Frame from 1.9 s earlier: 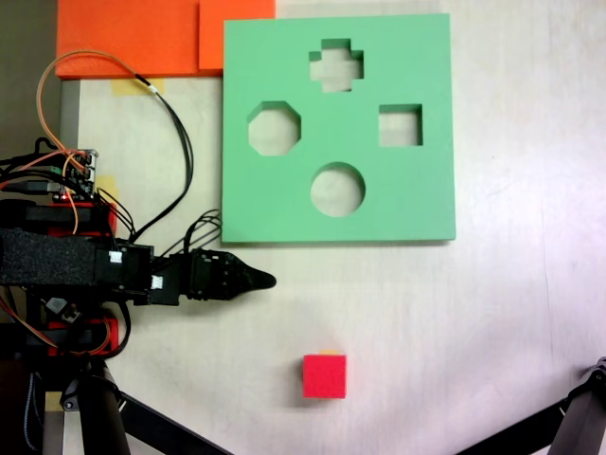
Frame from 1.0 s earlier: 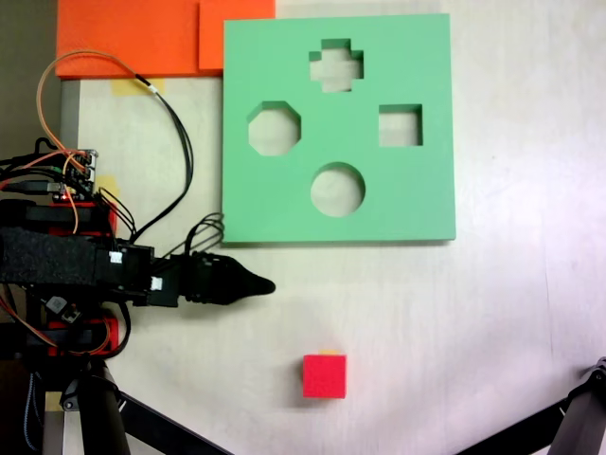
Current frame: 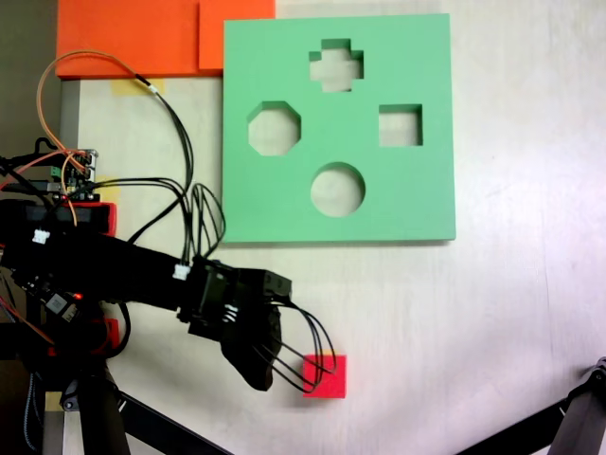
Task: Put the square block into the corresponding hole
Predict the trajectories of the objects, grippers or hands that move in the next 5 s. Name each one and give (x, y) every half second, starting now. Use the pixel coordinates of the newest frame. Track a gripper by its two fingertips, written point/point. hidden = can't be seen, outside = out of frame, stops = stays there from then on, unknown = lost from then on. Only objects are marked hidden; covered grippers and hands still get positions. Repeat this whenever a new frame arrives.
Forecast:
red square block: (324, 375) (324, 375) (324, 375) hidden hidden hidden (321, 339) (344, 264) (365, 132) (368, 142) (380, 136)
gripper: (305, 361)/(245, 295) (329, 403)/(260, 320) (359, 397)/(291, 322) (337, 369)/(295, 324) (315, 357)/(284, 322) (310, 356)/(281, 322) (308, 354)/(278, 317) (337, 286)/(297, 256) (368, 154)/(319, 142) (372, 163)/(326, 149) (378, 162)/(333, 146)

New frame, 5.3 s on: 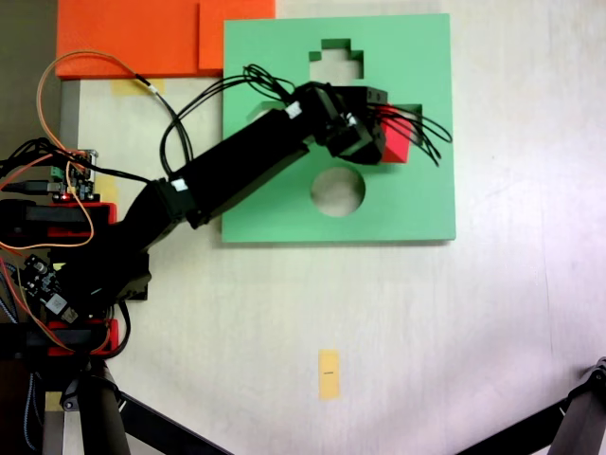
red square block: (386, 133) (393, 122) (396, 118) (399, 115) (401, 116) stops
gripper: (395, 152)/(350, 138) (400, 140)/(356, 128) (405, 132)/(360, 122) (407, 128)/(362, 119) (409, 129)/(365, 120) (413, 135)/(370, 125) (438, 131)/(394, 120) (462, 131)/(398, 116) (460, 114)/(354, 95) (360, 166)/(289, 169) (338, 239)/(273, 232)

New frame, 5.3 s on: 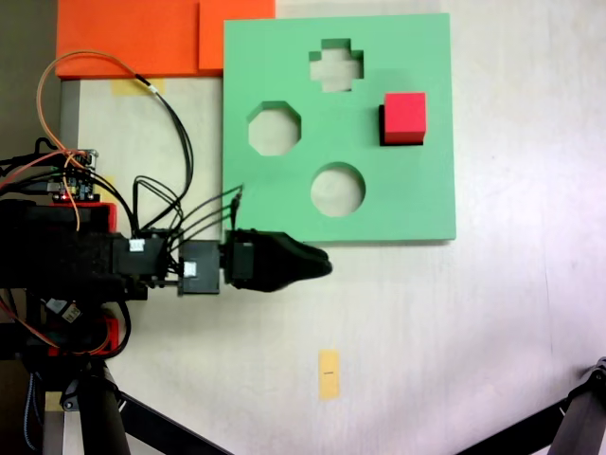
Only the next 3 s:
gripper: (348, 253)/(326, 251) (276, 267)/(239, 268) (273, 275)/(234, 274) (272, 283)/(233, 279) (272, 272)/(233, 272) stops

